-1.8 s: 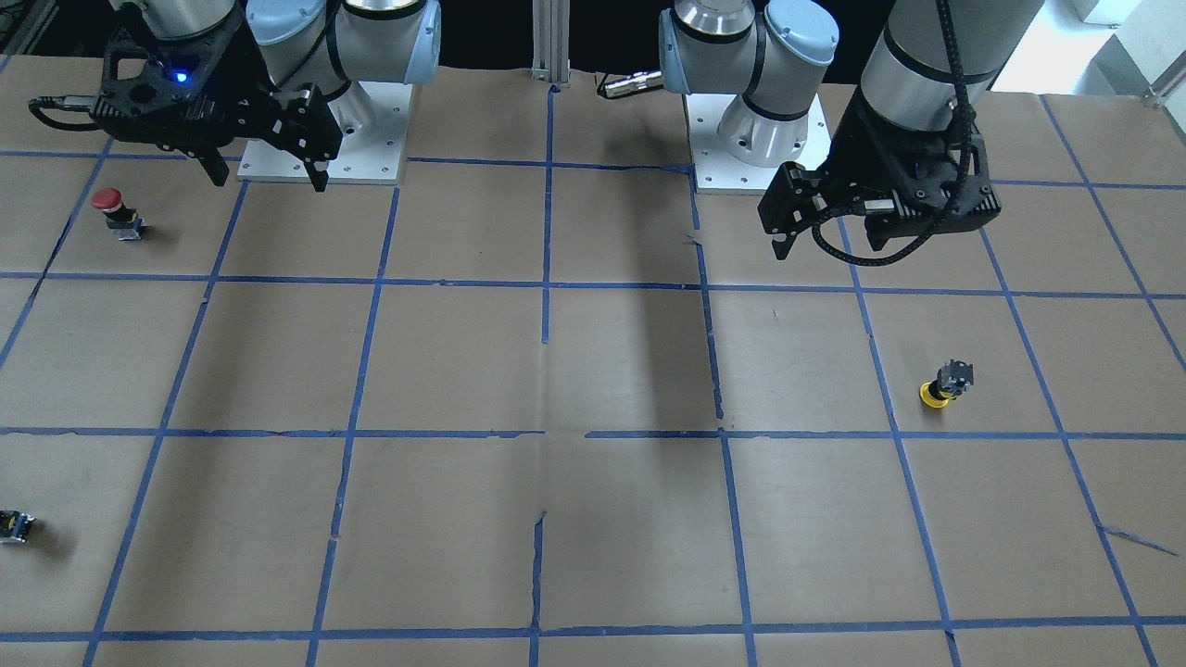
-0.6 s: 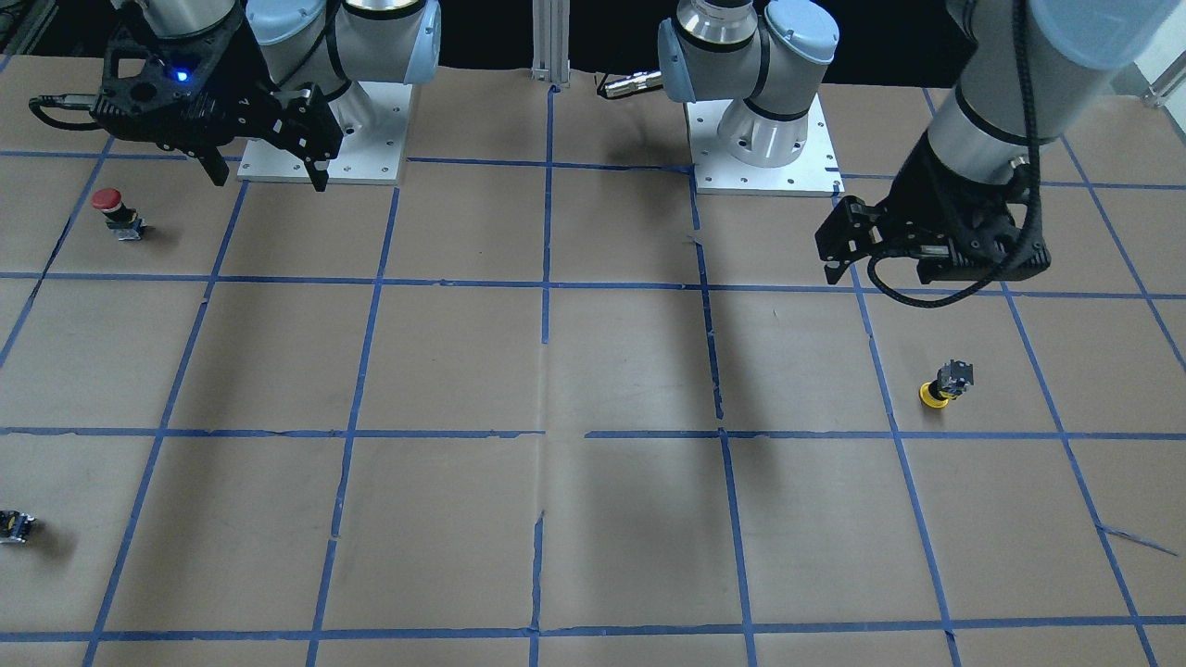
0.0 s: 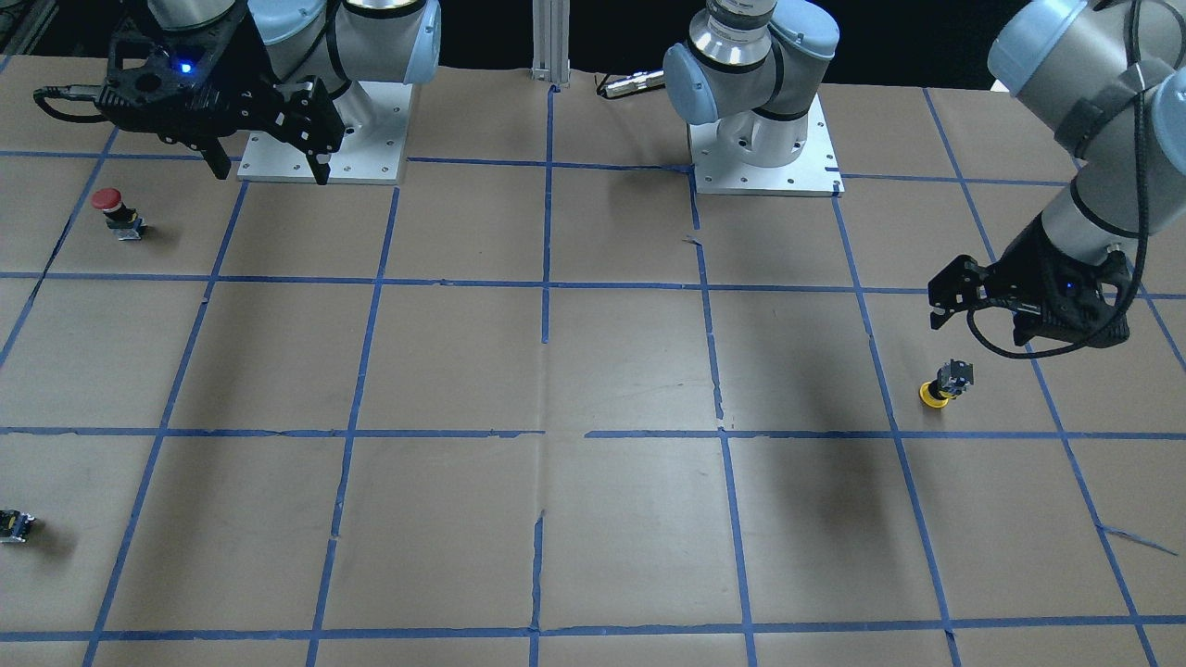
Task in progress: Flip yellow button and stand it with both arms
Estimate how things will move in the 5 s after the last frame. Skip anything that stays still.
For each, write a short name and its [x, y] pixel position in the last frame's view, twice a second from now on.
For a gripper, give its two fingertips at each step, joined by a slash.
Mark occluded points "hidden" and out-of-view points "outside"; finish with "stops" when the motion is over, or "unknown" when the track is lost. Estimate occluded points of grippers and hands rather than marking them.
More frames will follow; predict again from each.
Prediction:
yellow push button: [947, 384] [947, 384] [947, 383] [946, 381] [945, 379] [859, 346] [707, 289] [535, 198] [473, 150] [445, 118] [445, 118]
robot's left gripper: [1011, 336]/[934, 322] [1016, 379]/[951, 360] [988, 394]/[928, 373] [979, 389]/[935, 375] [966, 384]/[943, 377] [916, 350]/[895, 342] [737, 292]/[721, 281] [549, 203]/[536, 185] [472, 145]/[462, 118] [463, 127]/[455, 100] [464, 129]/[455, 102]
robot's right gripper: [319, 179]/[229, 174] [319, 177]/[229, 172] [319, 177]/[229, 172] [319, 176]/[229, 171] [317, 175]/[227, 170] [315, 172]/[225, 166] [321, 172]/[248, 157] [338, 194]/[306, 160] [373, 178]/[362, 128] [356, 179]/[365, 115] [369, 172]/[380, 101]

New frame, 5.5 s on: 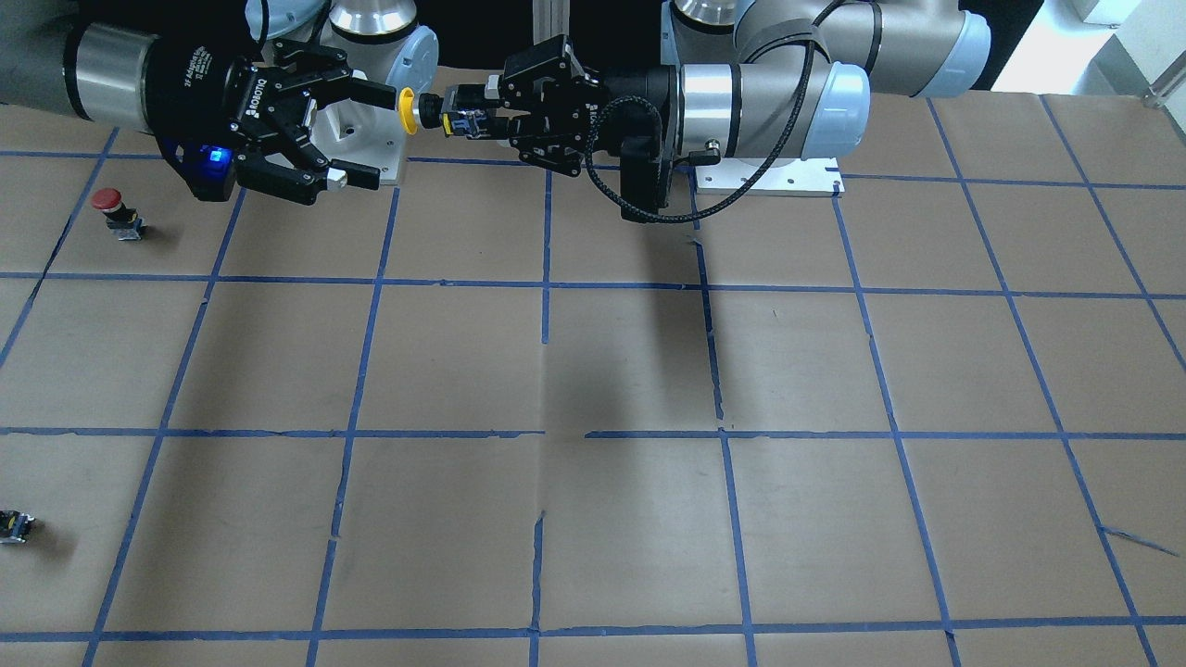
yellow push button: [445, 117] [444, 114] [444, 112] [443, 109] [443, 106] [443, 105] [443, 104] [442, 102] [441, 98] [371, 137] [297, 177]
robot's left gripper: [464, 127]/[456, 100] [464, 125]/[456, 97] [463, 122]/[455, 95] [463, 119]/[455, 91] [463, 116]/[455, 88] [463, 114]/[455, 86] [463, 113]/[455, 85] [464, 120]/[455, 91] [486, 142]/[464, 68] [562, 220]/[530, 165] [653, 288]/[599, 261]
robot's right gripper: [380, 174]/[395, 99] [391, 170]/[405, 94] [399, 139]/[412, 62] [405, 134]/[417, 56] [409, 130]/[420, 56] [415, 122]/[425, 58] [423, 109]/[428, 74] [422, 109]/[427, 74] [418, 110]/[423, 75] [379, 131]/[378, 102] [279, 183]/[268, 160]

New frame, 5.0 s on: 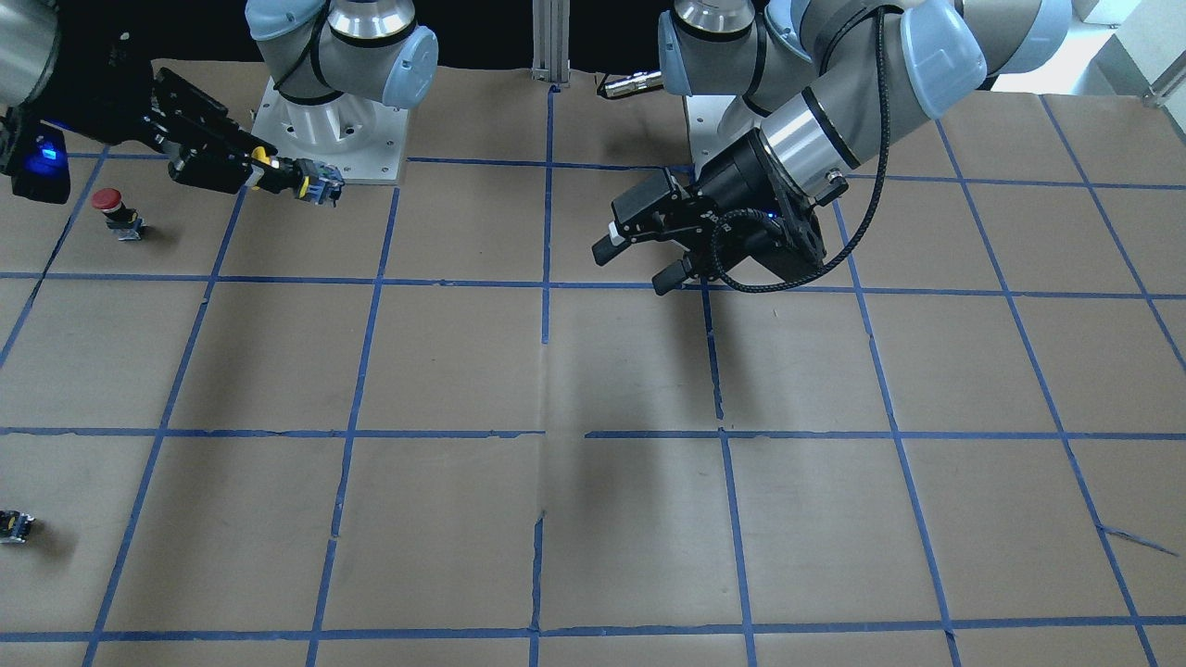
yellow push button: [298, 176] [206, 227] [113, 278] [65, 314] [60, 333] [56, 352] [56, 368] stops
robot's left gripper: [652, 288]/[597, 260] [739, 292]/[670, 286] [778, 265]/[700, 266] [814, 243]/[726, 239] [860, 264]/[767, 255] [878, 266]/[785, 260] stops
robot's right gripper: [280, 182]/[270, 159] [178, 220]/[150, 206] [96, 277]/[62, 267] [67, 315]/[33, 308] [49, 345]/[15, 339] [53, 353]/[20, 346] [68, 365]/[37, 359] [64, 372]/[33, 366] [67, 372]/[31, 366] [72, 370]/[19, 361] [60, 338]/outside

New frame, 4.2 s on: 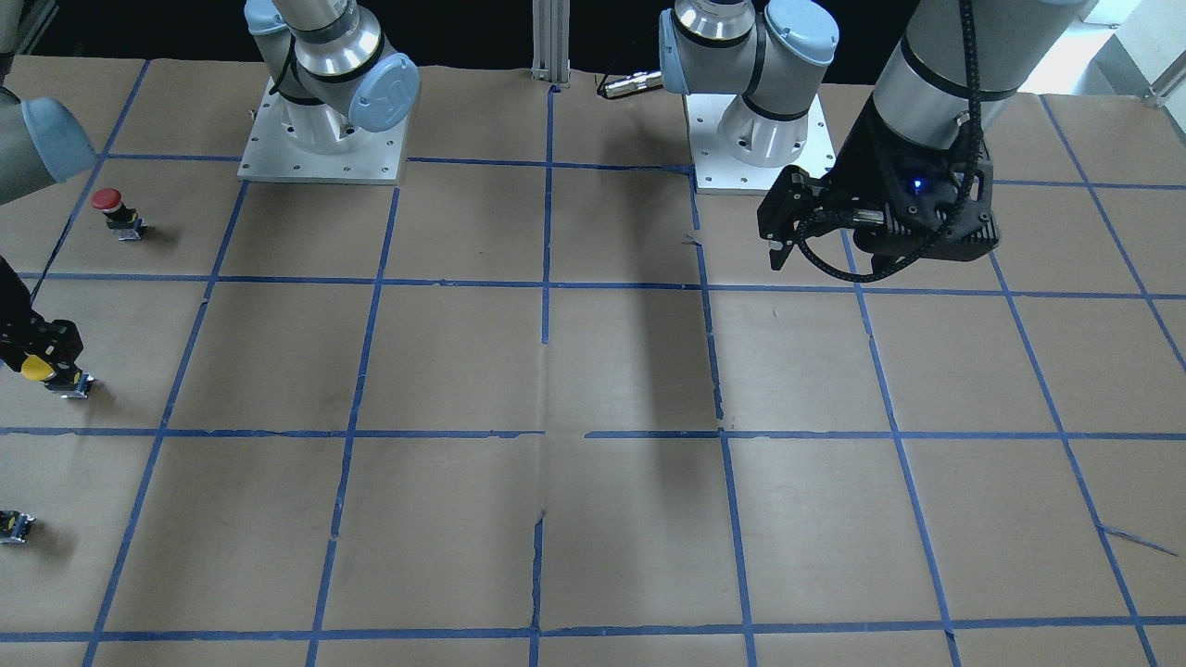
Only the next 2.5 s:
robot's right gripper: [70, 372]/[27, 364] [71, 367]/[14, 357] [51, 311]/outside [105, 236]/[18, 230] [286, 176]/[197, 181] [349, 146]/[262, 150]

